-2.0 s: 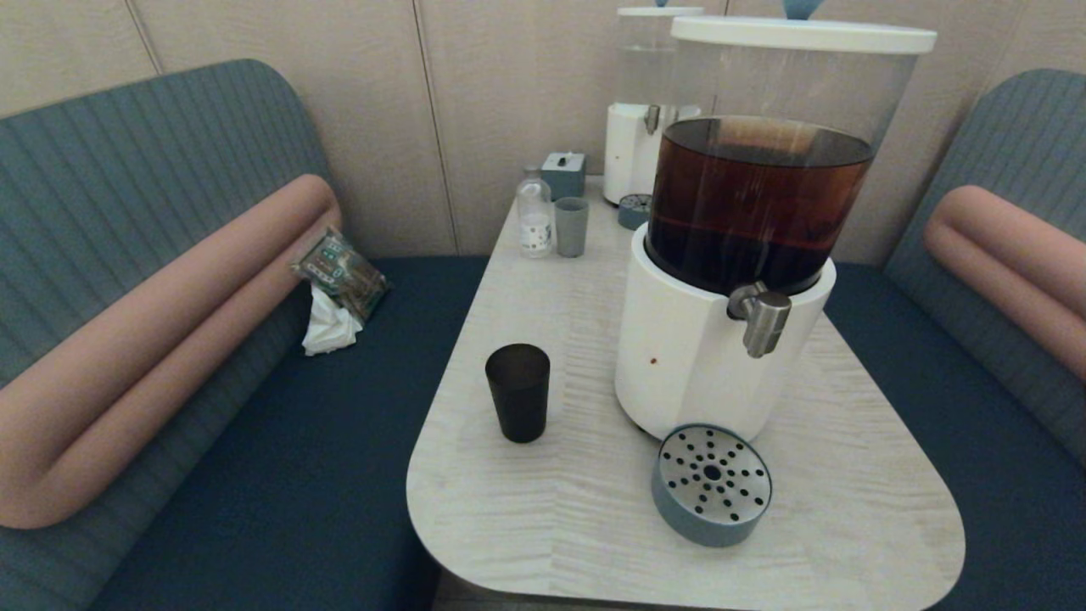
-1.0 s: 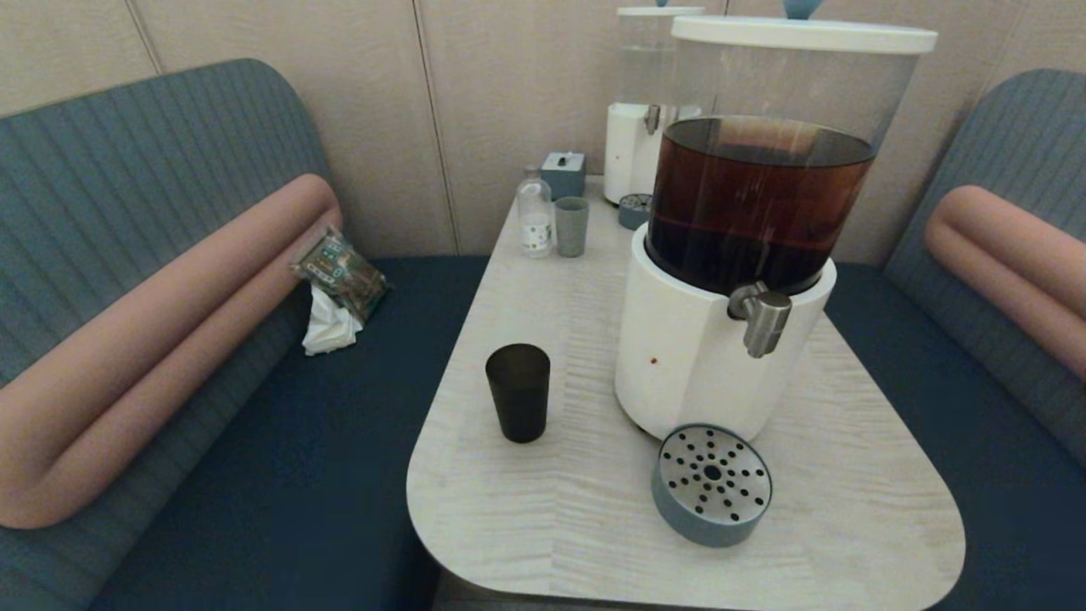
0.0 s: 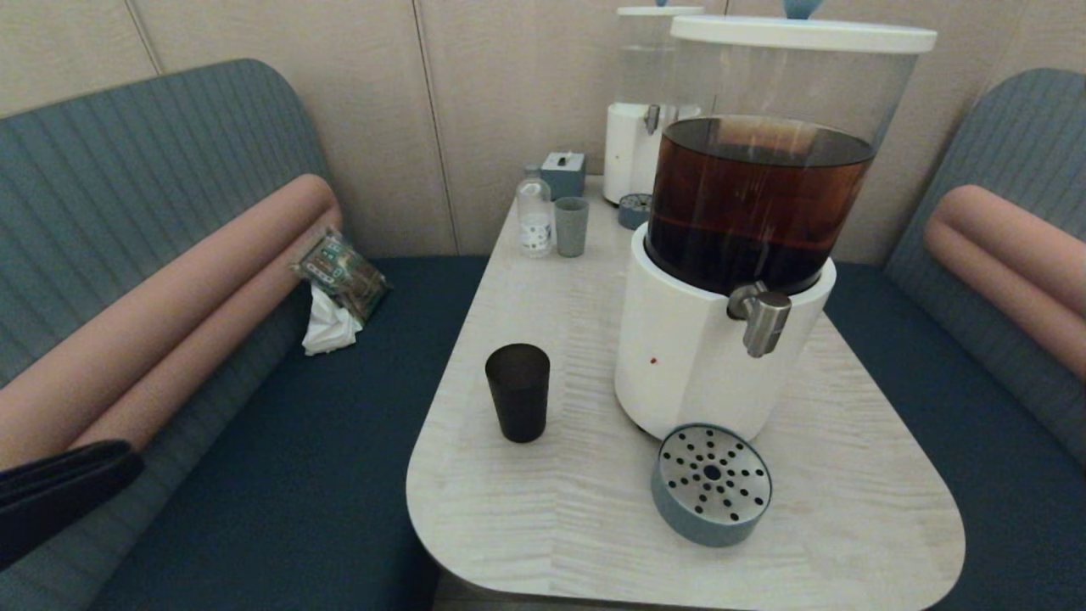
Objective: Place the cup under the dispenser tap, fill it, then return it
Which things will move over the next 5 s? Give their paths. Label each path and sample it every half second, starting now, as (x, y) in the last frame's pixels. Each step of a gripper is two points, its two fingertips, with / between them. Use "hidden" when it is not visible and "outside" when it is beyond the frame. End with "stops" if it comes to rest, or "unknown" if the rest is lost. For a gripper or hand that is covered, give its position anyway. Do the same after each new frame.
robot's left gripper: (138, 430)/(139, 432) (265, 361)/(266, 362) (325, 345)/(326, 346) (363, 342)/(370, 348) (395, 372)/(412, 410) (419, 366)/(439, 406) (434, 367)/(457, 406) (465, 364)/(487, 409) (490, 365)/(512, 410) (504, 364)/(527, 408) (515, 357)/(540, 401)

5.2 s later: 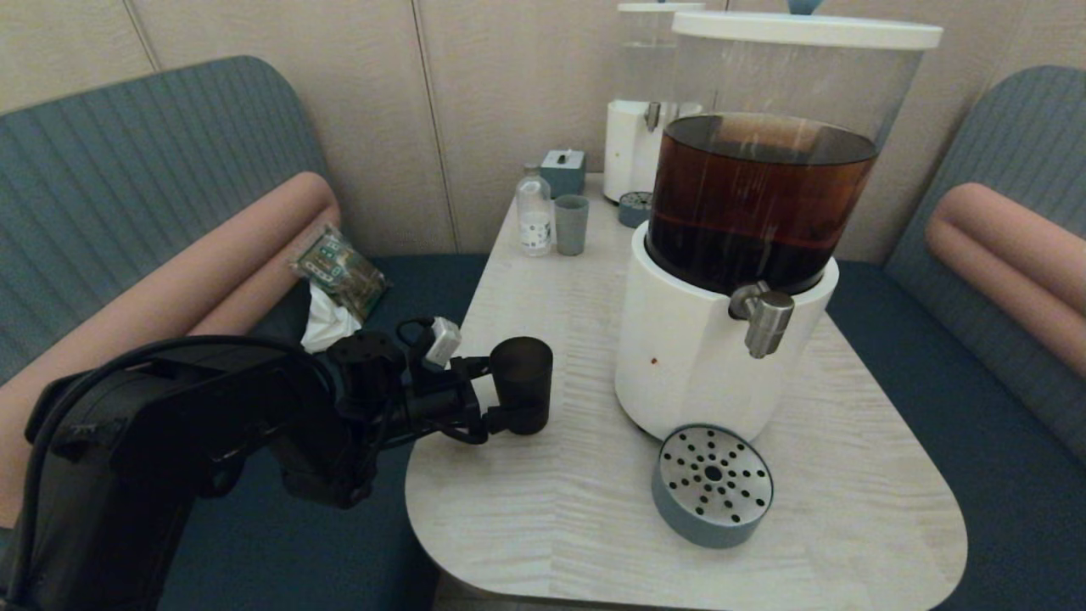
black plastic cup: (523, 385) (523, 382) (522, 379) (520, 376) (519, 373) (518, 373) (500, 376) (478, 379) (518, 383) (588, 388) (655, 406)
robot's left gripper: (517, 357)/(543, 400) (517, 356)/(545, 398) (517, 355)/(545, 396) (516, 354)/(544, 395) (521, 360)/(539, 386) (521, 360)/(537, 383) (507, 356)/(524, 379) (485, 360)/(500, 393) (525, 370)/(537, 414) (598, 368)/(618, 412) (659, 387)/(684, 432)

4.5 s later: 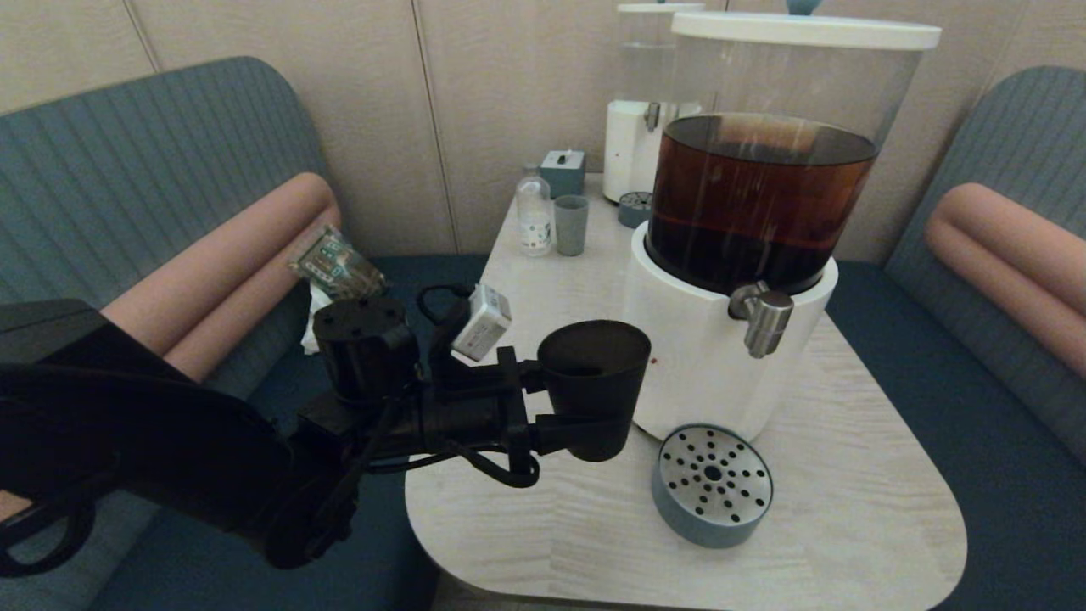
black plastic cup: (594, 389) (659, 408) (681, 415) (699, 421) (718, 428) stops
robot's left gripper: (602, 369)/(623, 413) (662, 388)/(687, 434) (687, 412)/(714, 458) (704, 411)/(733, 455) (709, 405)/(738, 447) (712, 400)/(741, 440) (710, 400)/(739, 438) (708, 404)/(738, 443) (708, 407)/(739, 449) (708, 398)/(753, 461) (704, 399)/(754, 470)

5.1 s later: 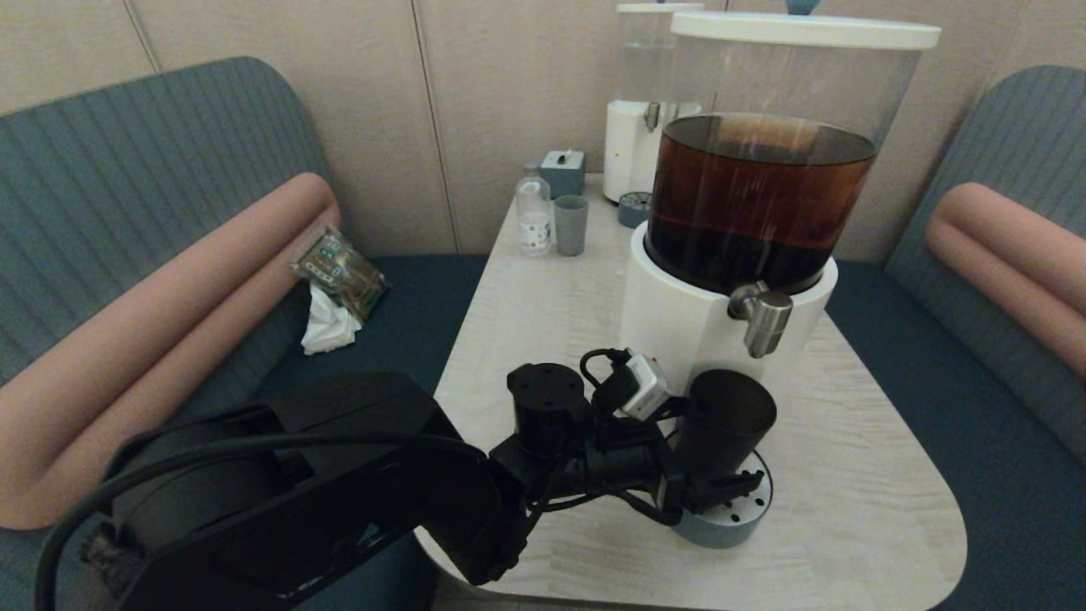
robot's left gripper: (703, 399)/(754, 471) (694, 401)/(748, 480) (690, 404)/(745, 484) (681, 397)/(737, 473) (666, 389)/(720, 460) (648, 386)/(701, 457) (631, 386)/(686, 461) (591, 377)/(651, 460) (490, 369)/(552, 450) (468, 389)/(498, 428) (516, 457)/(517, 459)

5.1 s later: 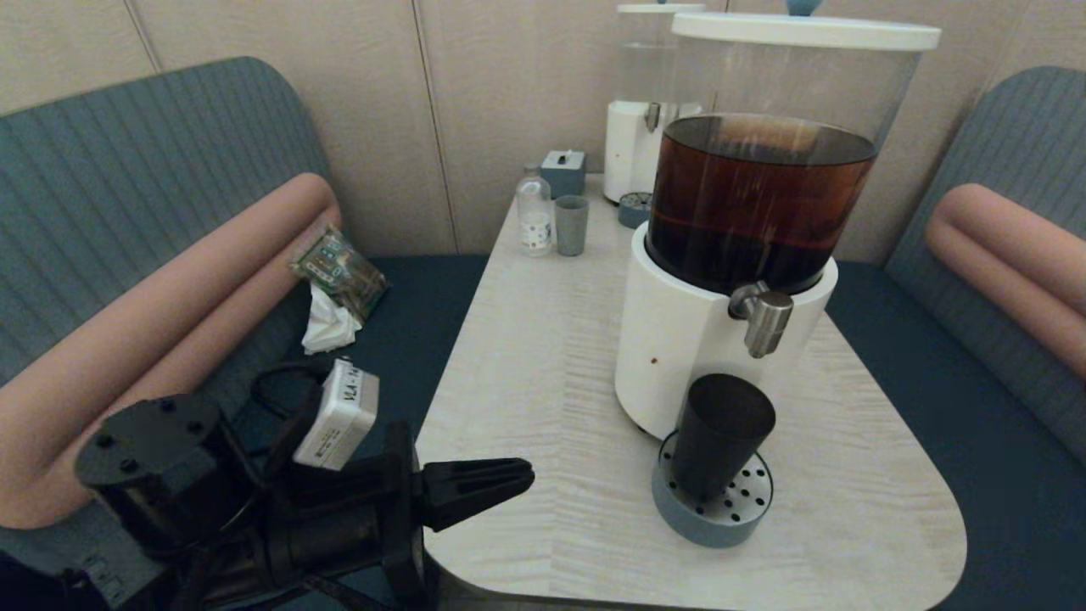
robot's left gripper: (530, 463)/(531, 465) (611, 428)/(612, 429) (655, 441)/(656, 443) (669, 439)/(671, 440) (679, 443)/(680, 444) (682, 437)/(683, 438) (685, 438)/(686, 439) (687, 439)/(688, 441) (678, 455)/(679, 456) (640, 457)/(642, 458) (500, 330)/(502, 331)

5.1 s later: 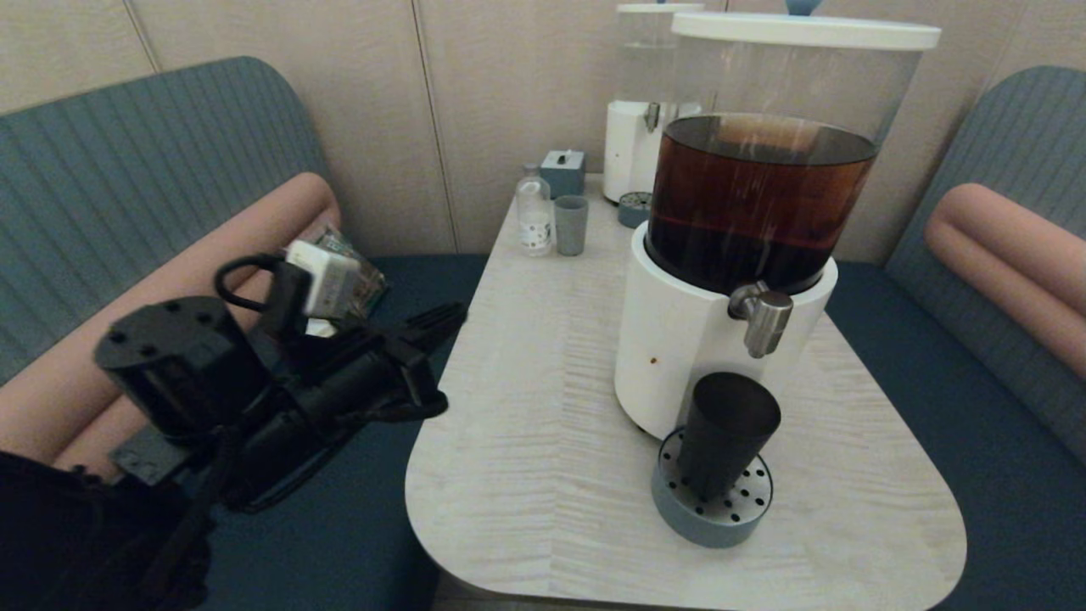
robot's left gripper: (445, 297)/(447, 298) (136, 184)/(138, 184) outside outside outside outside outside stops

